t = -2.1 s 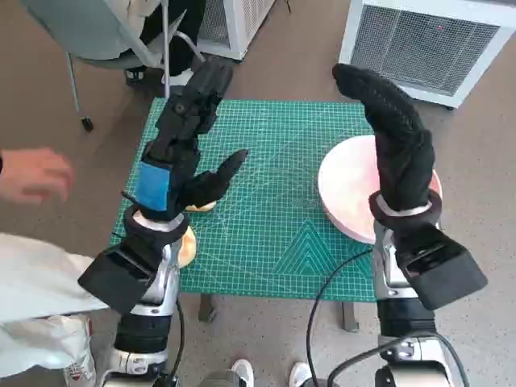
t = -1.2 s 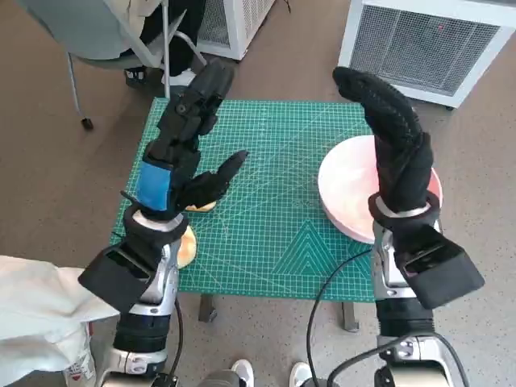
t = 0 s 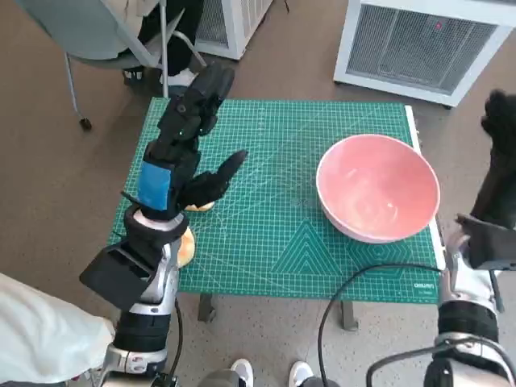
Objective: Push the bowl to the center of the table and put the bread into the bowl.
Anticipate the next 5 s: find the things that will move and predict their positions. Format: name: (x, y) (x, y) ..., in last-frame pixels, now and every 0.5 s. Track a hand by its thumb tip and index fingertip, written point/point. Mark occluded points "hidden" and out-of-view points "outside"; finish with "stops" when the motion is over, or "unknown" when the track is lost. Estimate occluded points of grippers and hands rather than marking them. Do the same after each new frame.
pink bowl: (379, 189) (379, 189) (379, 189) (353, 189) (330, 186) (308, 183) (298, 183) (300, 183) (304, 184) (299, 183) (299, 183)
left robot hand: (246, 152)/(231, 70) (244, 152)/(230, 72) (244, 152)/(229, 74) (240, 156)/(226, 77) (234, 158)/(218, 81) (228, 160)/(212, 82) (208, 165)/(191, 89) (185, 173)/(179, 104) (171, 184)/(185, 121) (175, 198)/(197, 138) (179, 204)/(202, 152)
right robot hand: outside (514, 157)/(477, 138) (485, 166)/(448, 155) (452, 160)/(419, 151) (431, 145)/(398, 137) (408, 129)/(376, 125) (412, 113)/(377, 108) (406, 112)/(364, 85) (387, 126)/(334, 72) (374, 148)/(317, 92) (368, 147)/(311, 98)

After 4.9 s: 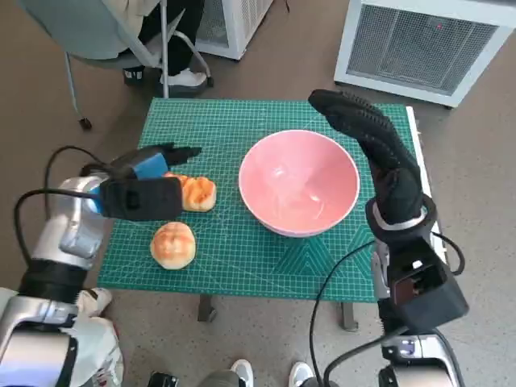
long ridged bread roll: (187, 192) (187, 192) (187, 192) (188, 190) (193, 164) (225, 110) (275, 131) (289, 160) (298, 196) (284, 197) (286, 196)
left robot hand: (178, 203)/(201, 150) (184, 207)/(207, 161) (188, 209)/(211, 169) (189, 208)/(214, 172) (194, 186)/(220, 146) (226, 135)/(258, 89) (273, 154)/(309, 111) (282, 180)/(324, 141) (265, 196)/(324, 141) (231, 200)/(276, 124) (207, 224)/(249, 155)
right robot hand: (368, 147)/(311, 98) (367, 148)/(309, 99) (367, 149)/(309, 99) (368, 148)/(311, 99) (369, 149)/(313, 99) (374, 148)/(321, 98) (379, 148)/(327, 98) (381, 149)/(330, 98) stops

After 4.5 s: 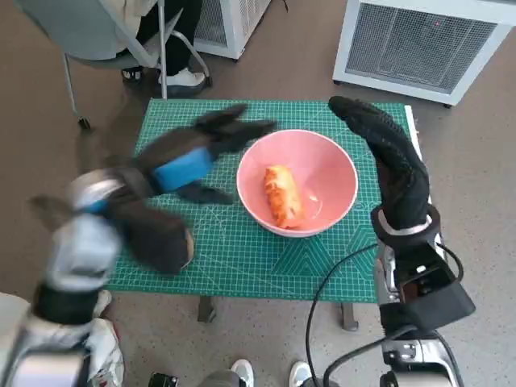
round bread bun: (173, 245) (173, 245) (173, 245) (173, 245) (173, 244) (172, 236) (173, 200) (215, 155) (276, 156) (302, 179) (314, 181)
left robot hand: (231, 200)/(276, 124) (207, 224)/(249, 155) (184, 249)/(221, 185) (160, 273)/(194, 216) (173, 273)/(203, 223) (177, 258)/(203, 222) (178, 223)/(201, 187) (220, 182)/(245, 142) (277, 182)/(308, 145) (299, 202)/(341, 154) (301, 183)/(331, 118)
right robot hand: (380, 151)/(331, 102) (379, 151)/(329, 102) (379, 152)/(328, 103) (378, 152)/(327, 104) (381, 152)/(330, 103) (382, 151)/(331, 103) (383, 151)/(332, 102) (382, 153)/(329, 105) (384, 151)/(332, 103) (389, 148)/(339, 99) (393, 148)/(346, 97)

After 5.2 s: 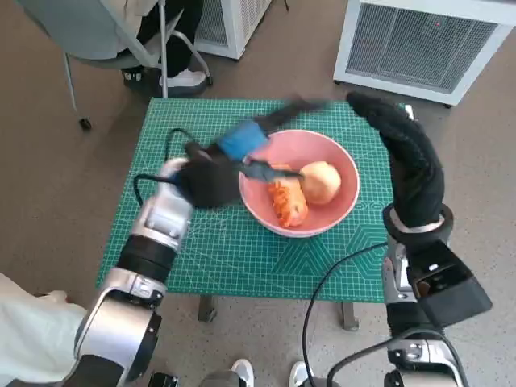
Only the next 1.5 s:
left robot hand: (302, 175)/(327, 103) (282, 163)/(294, 88) (263, 151)/(261, 73) (243, 139)/(228, 58)
right robot hand: (395, 148)/(349, 97) (391, 135)/(345, 82) (387, 122)/(342, 68) (383, 109)/(338, 53)

